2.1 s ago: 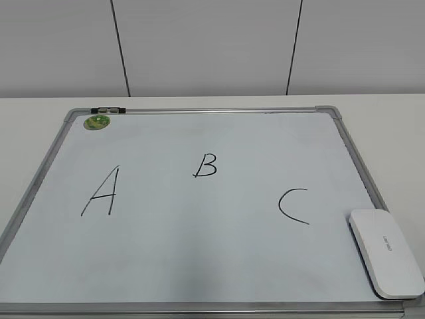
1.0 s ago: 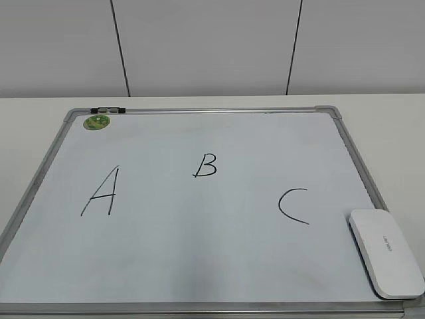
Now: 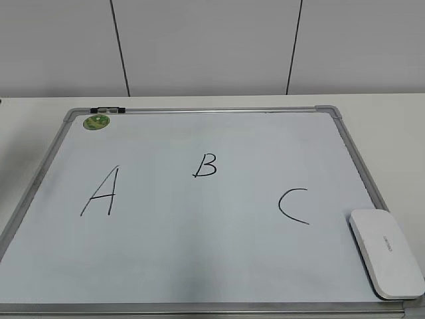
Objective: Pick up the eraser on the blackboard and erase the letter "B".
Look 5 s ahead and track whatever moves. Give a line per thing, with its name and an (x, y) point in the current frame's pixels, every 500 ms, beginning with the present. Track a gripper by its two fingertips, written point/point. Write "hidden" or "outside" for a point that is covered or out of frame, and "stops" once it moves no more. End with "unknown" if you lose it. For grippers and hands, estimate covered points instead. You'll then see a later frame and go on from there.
left gripper: outside outside (22, 164)/(4, 164) (34, 180)/(16, 180) (40, 184)/(21, 185) (39, 185)/(25, 186) (37, 186)/(29, 186) stops
right gripper: outside outside outside outside outside outside outside outside (414, 266)/(424, 266) (388, 243)/(424, 242) (376, 244)/(424, 243)

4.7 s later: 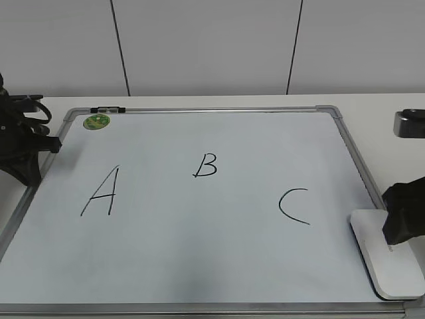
white board eraser: (386, 253) (386, 253) (386, 253) (386, 253) (386, 253) (386, 253) (365, 221) (329, 185) (282, 159) (260, 145) (245, 148)
right gripper: (388, 243)/(424, 242) (369, 244)/(423, 244) (366, 248)/(423, 250) (359, 252)/(417, 254) (358, 255)/(416, 255) (360, 255)/(415, 255) (339, 222)/(392, 219) (305, 186)/(353, 180) (262, 160)/(303, 155) (241, 145)/(279, 142) (227, 149)/(264, 145)

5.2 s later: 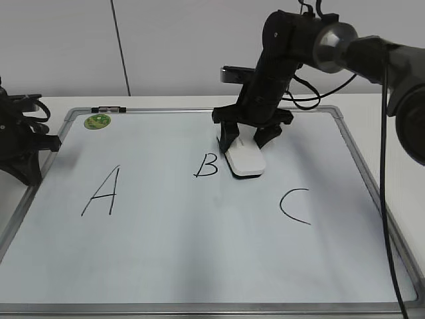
white board eraser: (241, 150) (229, 153) (193, 165) (172, 173) (188, 160) (253, 123) (308, 118) (335, 143) (354, 161) (360, 171) (358, 172)
right gripper: (222, 152)/(260, 148) (210, 155)/(247, 149) (174, 167)/(212, 161) (153, 176)/(192, 169) (169, 159)/(208, 155) (234, 124)/(272, 119) (288, 121)/(327, 116) (314, 146)/(356, 141) (331, 164)/(376, 158) (336, 173)/(382, 169) (335, 174)/(380, 170)

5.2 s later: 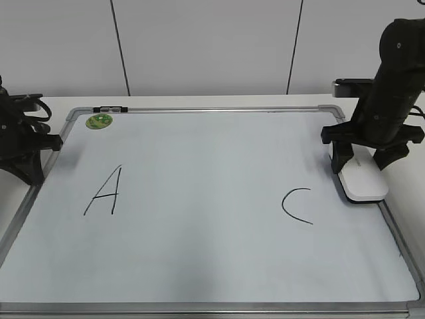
left gripper: (39, 185)/(31, 185) (40, 185)/(32, 185) (41, 185)/(33, 185) (43, 184)/(34, 185) (43, 169)/(20, 170) (27, 128)/(0, 130) (9, 100)/(0, 103) outside outside outside outside
right gripper: (335, 173)/(380, 169) (333, 174)/(377, 170) (331, 177)/(375, 175) (331, 175)/(375, 174) (334, 167)/(380, 167) (346, 147)/(390, 146) (361, 127)/(403, 127) (382, 149)/(419, 152) (403, 185)/(424, 187) outside outside

